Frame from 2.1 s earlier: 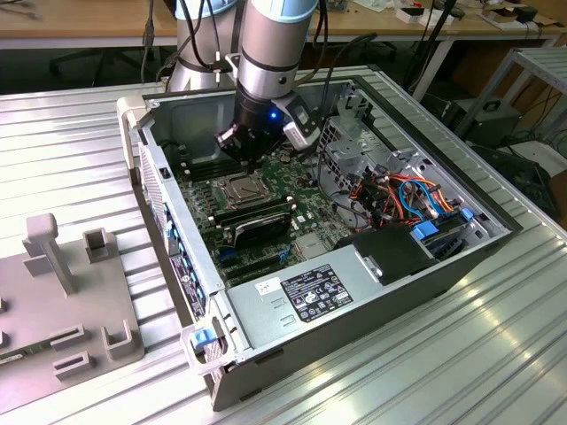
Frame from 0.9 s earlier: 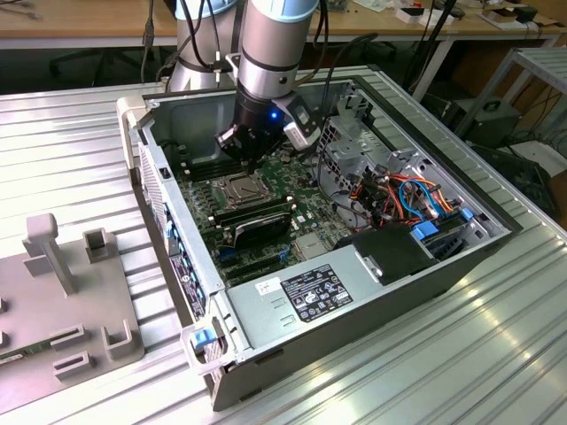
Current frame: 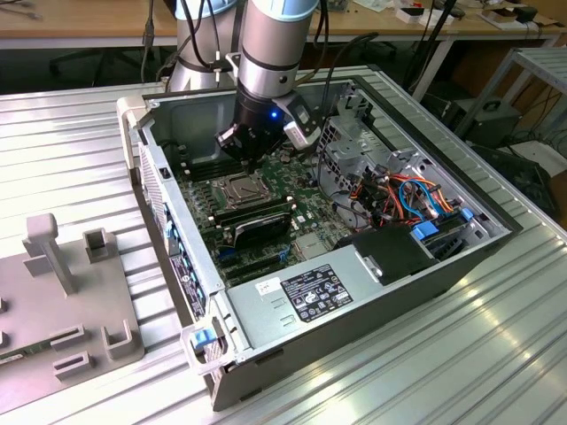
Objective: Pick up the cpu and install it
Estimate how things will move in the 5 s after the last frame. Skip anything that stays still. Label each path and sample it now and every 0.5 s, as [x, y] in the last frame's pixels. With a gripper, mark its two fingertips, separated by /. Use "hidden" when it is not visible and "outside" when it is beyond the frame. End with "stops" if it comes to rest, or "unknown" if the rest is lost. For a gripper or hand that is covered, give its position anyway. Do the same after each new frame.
gripper: [249, 170]/[249, 170] [249, 170]/[249, 171] [250, 171]/[250, 171] [250, 172]/[250, 172] [250, 172]/[250, 172] [251, 172]/[250, 172] [252, 175]/[252, 175] [254, 178]/[254, 178] [255, 180]/[255, 181] stops

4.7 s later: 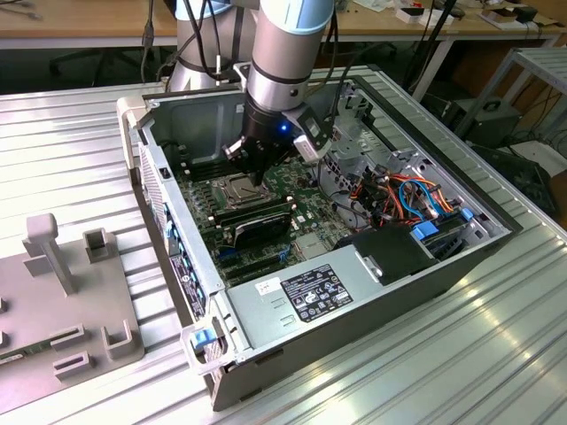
gripper: [256, 181]/[255, 181] [257, 183]/[257, 183] [259, 186]/[258, 186] [259, 187]/[259, 188] [259, 188]/[259, 188] [258, 188]/[258, 188] [257, 188]/[257, 189] [255, 189]/[255, 189] [254, 190]/[254, 190] stops

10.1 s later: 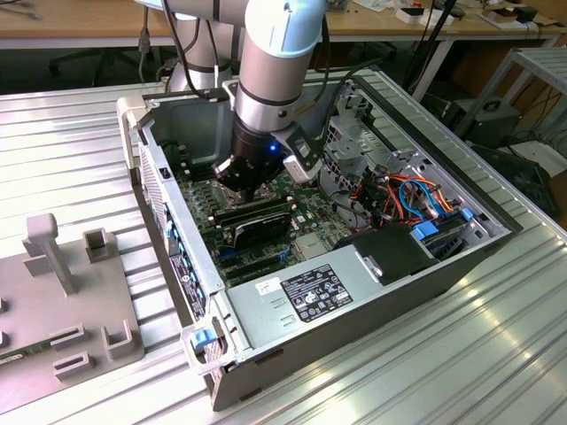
gripper: [247, 198]/[247, 198] [246, 199]/[246, 199] [245, 200]/[245, 200] [244, 201]/[244, 201] [244, 201]/[243, 201] [242, 201]/[242, 202] [241, 202]/[240, 202] stops

